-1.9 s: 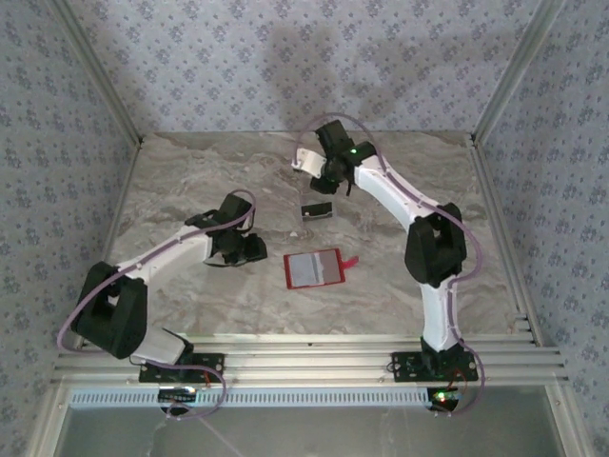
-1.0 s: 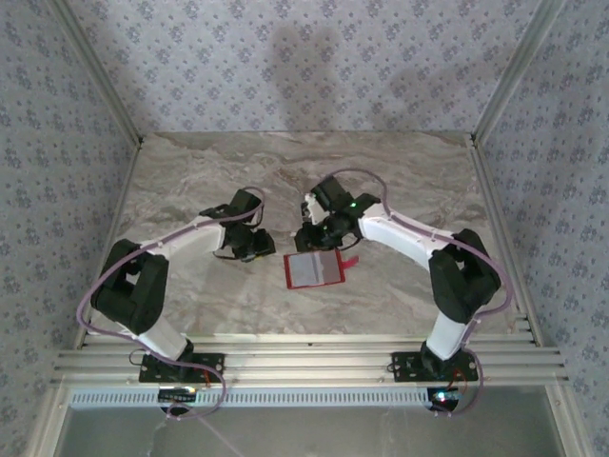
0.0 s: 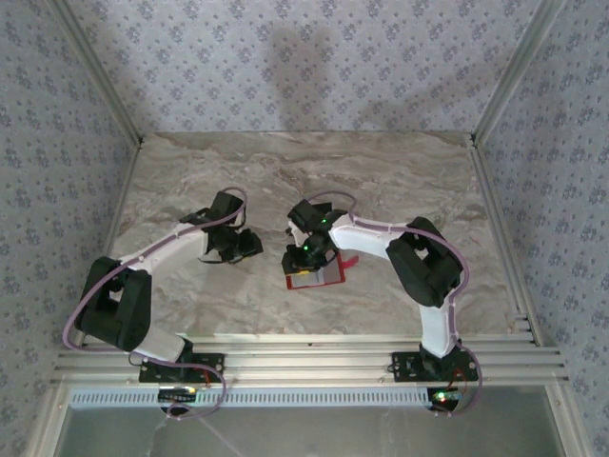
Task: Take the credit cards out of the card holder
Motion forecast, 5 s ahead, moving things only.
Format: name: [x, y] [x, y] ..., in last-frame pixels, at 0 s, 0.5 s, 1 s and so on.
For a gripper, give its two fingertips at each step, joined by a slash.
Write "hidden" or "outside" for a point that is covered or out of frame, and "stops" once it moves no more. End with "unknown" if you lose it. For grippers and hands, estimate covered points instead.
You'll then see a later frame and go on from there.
robot's left gripper: [251, 255]/[259, 251] [259, 256]/[267, 253] [268, 248]/[277, 245] [287, 259]/[296, 258] [288, 258]/[297, 257] [287, 264]/[294, 263] [286, 267]/[292, 266] stops
robot's right gripper: [288, 273]/[298, 272] [301, 270]/[313, 268] [324, 265]/[338, 260] [337, 272]/[351, 270] [336, 277]/[343, 278] [335, 272]/[343, 272] [307, 259]/[315, 261] [300, 261]/[307, 263] [299, 262]/[305, 264] [303, 260]/[310, 262] [308, 258]/[313, 260]

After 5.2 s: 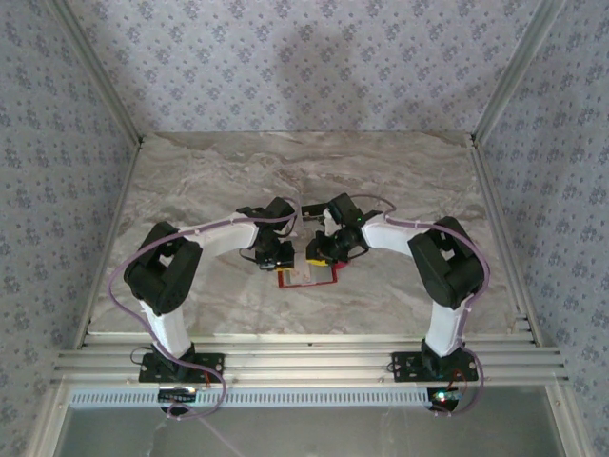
white credit card: [302, 268] [302, 268] [302, 268] [306, 267] [322, 254] [329, 230] [324, 199] [316, 197] [313, 193] [318, 195] [324, 198]
robot's left gripper: [283, 269]/[289, 268] [283, 269]/[288, 268] [283, 269]/[288, 268] [283, 269]/[288, 268] [282, 268]/[289, 267] [277, 257]/[285, 256] [260, 264]/[268, 262] [252, 263]/[260, 261] stops
robot's right gripper: [307, 259]/[312, 261] [305, 262]/[309, 264] [304, 263]/[307, 264] [312, 260]/[313, 261] [327, 250]/[327, 251] [334, 224]/[335, 224] [327, 197]/[327, 197] [317, 195]/[317, 194] [312, 191]/[312, 191] [317, 197]/[317, 196] [325, 200]/[325, 200]

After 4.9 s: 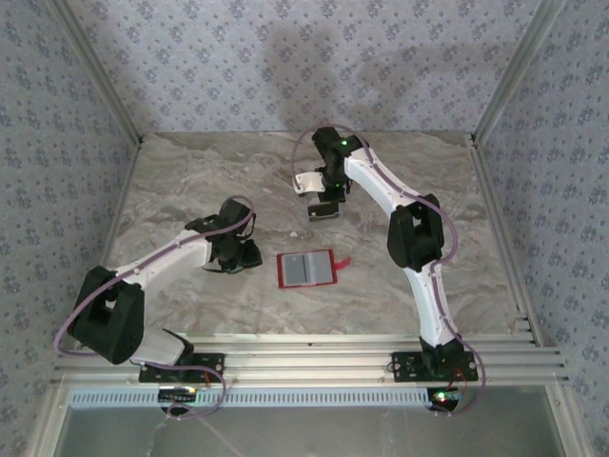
white credit card: [322, 197] [331, 200] [339, 201] [338, 204] [338, 204] [338, 204] hidden hidden [338, 204] stops
clear card stand with black front: [323, 209] [330, 213] [338, 213] [338, 213] [338, 213] [338, 213] hidden [338, 213] stops
robot's left gripper: [249, 266]/[256, 263] [249, 266]/[256, 263] [249, 266]/[256, 263] [248, 266]/[256, 263] [249, 266]/[257, 263] [252, 261]/[260, 258] [254, 249]/[264, 245] [239, 241]/[249, 236] [239, 241]/[249, 236] [243, 242]/[253, 237] [244, 243]/[254, 237]
robot's right gripper: [323, 199]/[323, 198] [331, 203]/[331, 203] [337, 200]/[337, 200] [334, 204]/[334, 200] [334, 191]/[335, 185] [334, 200]/[337, 196] [321, 230]/[327, 228] [292, 260]/[299, 259] [282, 268]/[290, 268] [283, 272]/[292, 271] [295, 271]/[304, 269]

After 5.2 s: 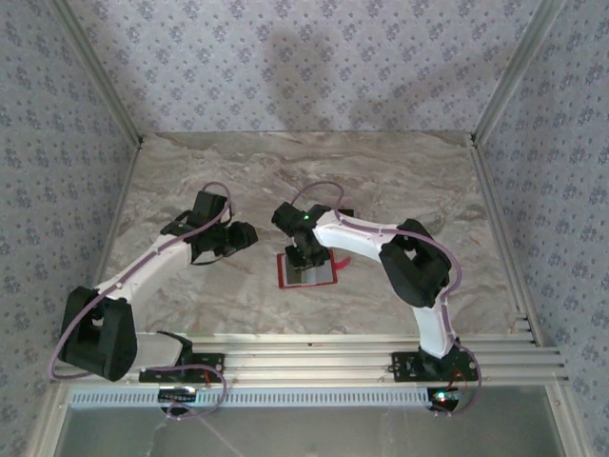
robot's left gripper: [245, 244]/[255, 238] [250, 246]/[260, 241] [272, 254]/[281, 251] [263, 261]/[270, 258] [252, 259]/[259, 255] [252, 259]/[259, 255] [252, 259]/[259, 255] [258, 256]/[266, 253] [279, 261]/[287, 259] [287, 267]/[293, 265] [285, 268]/[290, 267]
robot's right gripper: [301, 268]/[311, 265] [313, 267]/[324, 262] [317, 267]/[328, 263] [296, 270]/[307, 268] [279, 272]/[289, 272] [289, 272]/[299, 271] [308, 270]/[319, 267] [319, 266]/[331, 263] [336, 270]/[348, 268] [318, 265]/[323, 265] [308, 266]/[311, 266]

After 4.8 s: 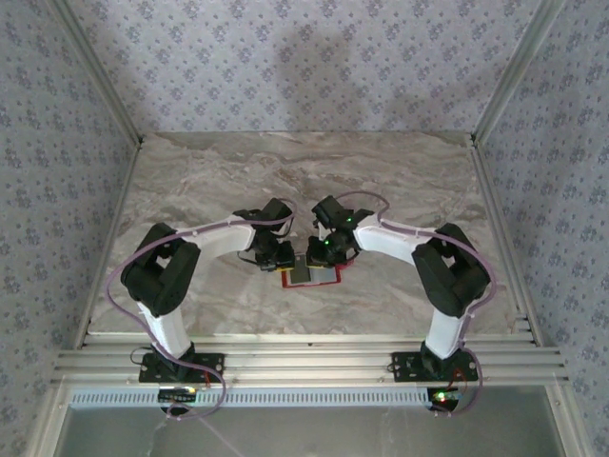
black credit card: [300, 269] [300, 269] [300, 269] [301, 269] [303, 269] [304, 268] [304, 268] [304, 268] [304, 268] [308, 266] [322, 263]
robot's right gripper: [310, 264]/[313, 265] [306, 267]/[310, 267] [304, 267]/[308, 267] [302, 266]/[310, 267] [306, 263]/[314, 264] [313, 259]/[320, 261] [311, 260]/[317, 262] [311, 266]/[315, 267] [308, 266]/[311, 268] [314, 264]/[314, 264] [326, 261]/[327, 261]

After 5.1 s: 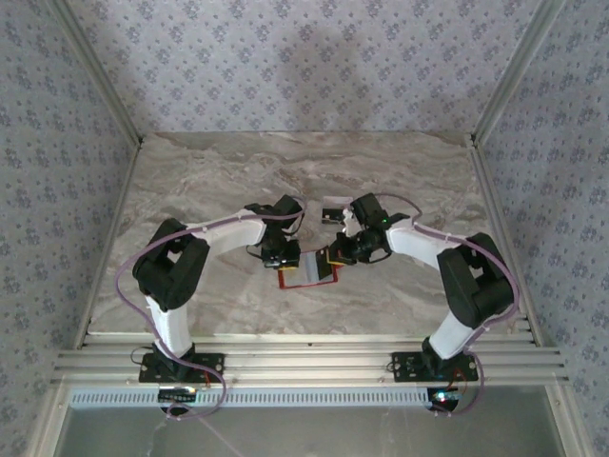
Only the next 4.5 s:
black credit card: [324, 263] [331, 243] [338, 224] [344, 205] [340, 207] [342, 207] [339, 211] stops
robot's left gripper: [289, 267]/[293, 267] [284, 253]/[289, 253] [270, 265]/[275, 265] [262, 266]/[267, 265] [259, 263]/[264, 262] [259, 263]/[264, 262] [259, 263]/[264, 262] [259, 264]/[263, 262] [258, 263]/[263, 262] [257, 256]/[262, 255]
robot's right gripper: [329, 260]/[329, 260] [340, 230]/[340, 230] [348, 220]/[348, 219] [339, 207]/[339, 207] [341, 204]/[341, 204] [340, 211]/[340, 211] [338, 216]/[339, 212] [339, 206]/[340, 200] [337, 202]/[340, 195] [332, 221]/[336, 220]

